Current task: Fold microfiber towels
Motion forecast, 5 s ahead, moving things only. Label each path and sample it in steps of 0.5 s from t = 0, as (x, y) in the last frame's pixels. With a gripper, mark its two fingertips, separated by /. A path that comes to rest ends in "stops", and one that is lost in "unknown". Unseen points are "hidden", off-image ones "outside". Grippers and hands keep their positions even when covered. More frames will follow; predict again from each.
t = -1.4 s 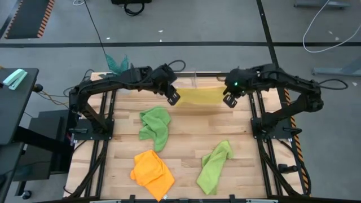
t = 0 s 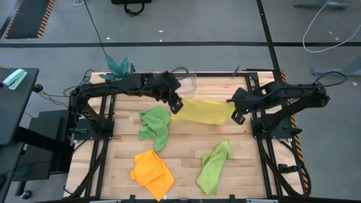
yellow microfiber towel: (203, 111) (205, 105) (206, 100) (205, 98) (205, 98) (205, 98) (205, 98) (204, 101) (205, 116) (205, 129) (204, 134)
robot's left gripper: (181, 99)/(181, 99) (178, 96)/(178, 97) (181, 91)/(181, 91) (182, 91)/(182, 91) (182, 92)/(182, 92) (182, 92)/(182, 92) (181, 91)/(181, 91) (178, 98)/(178, 98) (179, 121)/(179, 121) (181, 140)/(181, 140) (180, 141)/(180, 141)
robot's right gripper: (236, 106)/(236, 106) (237, 98)/(237, 98) (238, 92)/(238, 92) (237, 90)/(237, 90) (237, 90)/(237, 90) (237, 91)/(237, 90) (237, 88)/(237, 88) (236, 94)/(236, 94) (235, 126)/(235, 126) (236, 140)/(236, 140) (233, 135)/(233, 135)

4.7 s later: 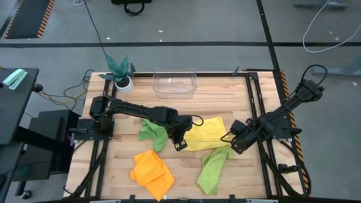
yellow microfiber towel: (205, 134) (203, 133) (201, 132) (199, 132) (199, 131) (198, 131) (198, 131) (198, 131) (198, 131) (199, 130) (203, 123)
robot's left gripper: (179, 144)/(179, 144) (179, 134)/(179, 134) (174, 129)/(174, 129) (175, 127)/(175, 127) (174, 123)/(176, 125) (170, 117)/(173, 121) (164, 118)/(168, 123) (170, 133)/(174, 137) (166, 130)/(169, 132) (167, 130)/(171, 132) (169, 126)/(172, 128)
robot's right gripper: (236, 140)/(236, 140) (231, 127)/(231, 127) (227, 118)/(227, 118) (224, 119)/(224, 119) (223, 116)/(225, 115) (220, 116)/(222, 114) (215, 125)/(216, 124) (214, 127)/(215, 126) (217, 125)/(217, 124) (218, 124)/(218, 124) (222, 115)/(222, 115)

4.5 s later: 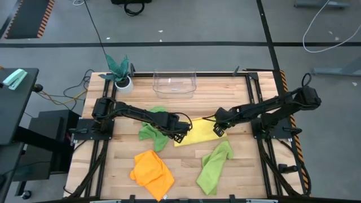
yellow microfiber towel: (199, 131) (203, 123) (206, 121) stops
robot's left gripper: (167, 130)/(171, 132) (169, 127)/(172, 129) (178, 122)/(180, 124) (179, 118)/(181, 119) (183, 121)/(183, 121) (192, 117)/(193, 117) (195, 110)/(195, 110) (189, 112)/(190, 112) (171, 110)/(171, 110) (169, 110)/(169, 110) (174, 120)/(174, 120)
robot's right gripper: (218, 124)/(218, 124) (222, 115)/(222, 115) (222, 114)/(222, 113) (221, 109)/(221, 109) (224, 104)/(224, 103) (224, 104)/(225, 104) (224, 104)/(224, 103) (223, 107)/(224, 107) (222, 109)/(222, 108) (222, 110)/(222, 110) (221, 112)/(222, 112)

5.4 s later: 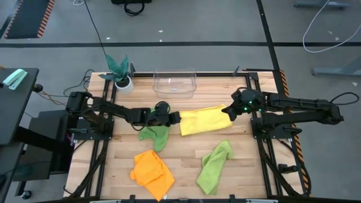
yellow microfiber towel: (205, 120) (205, 120) (205, 120) (205, 120) (205, 120) (207, 120) (212, 120) (212, 117) (212, 115) (211, 115) (209, 115)
darker green microfiber towel: (155, 126) (155, 127) (154, 128) (155, 128) (156, 128) (159, 127) (163, 125) (163, 122) stops
robot's left gripper: (180, 118)/(181, 118) (181, 123)/(182, 123) (176, 124)/(178, 124) (178, 126)/(182, 126) (178, 125)/(183, 124) (181, 125)/(185, 124) (187, 121)/(188, 121) (188, 117)/(188, 117) (191, 114)/(191, 114) (196, 111)/(196, 111) (183, 116)/(184, 116)
robot's right gripper: (222, 111)/(222, 111) (224, 112)/(225, 112) (224, 111)/(226, 109) (223, 111)/(225, 110) (220, 110)/(222, 108) (219, 110)/(221, 108) (219, 110)/(220, 109) (219, 112)/(221, 111) (229, 115)/(230, 115) (228, 117)/(228, 117) (227, 117)/(227, 117)

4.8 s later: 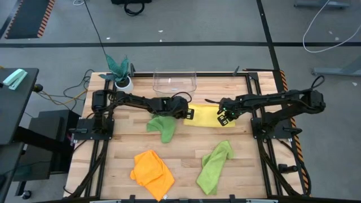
robot's left gripper: (187, 115)/(187, 115) (181, 116)/(184, 116) (178, 116)/(184, 117) (179, 116)/(183, 119) stops
robot's right gripper: (227, 117)/(227, 117) (224, 118)/(225, 118) (223, 117)/(226, 116) (227, 114)/(230, 114) (230, 118)/(233, 119) (229, 118)/(232, 119) (229, 115)/(232, 116) (231, 115)/(234, 115) (229, 116)/(232, 116) (228, 117)/(231, 118) (225, 118)/(228, 119)

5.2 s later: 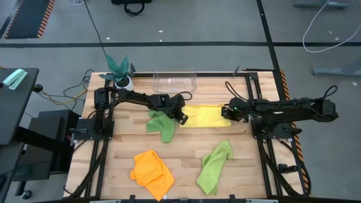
yellow microfiber towel: (205, 116) (204, 116) (203, 116) (202, 115) (198, 115) (193, 115) (189, 116) (188, 115) stops
robot's left gripper: (178, 117)/(181, 119) (178, 117)/(181, 118) (178, 117)/(180, 119) (178, 116)/(180, 118) (178, 115)/(180, 116) (179, 115)/(181, 116) (174, 111)/(175, 111) (164, 105)/(165, 106) (161, 101)/(162, 102) stops
robot's right gripper: (224, 118)/(227, 119) (220, 118)/(223, 119) (221, 117)/(221, 117) (216, 114)/(216, 114) (212, 110)/(212, 110) (197, 111)/(197, 111) (190, 116)/(190, 116) (185, 115)/(185, 115) (182, 110)/(182, 110) (181, 114)/(182, 114) (179, 112)/(182, 111)

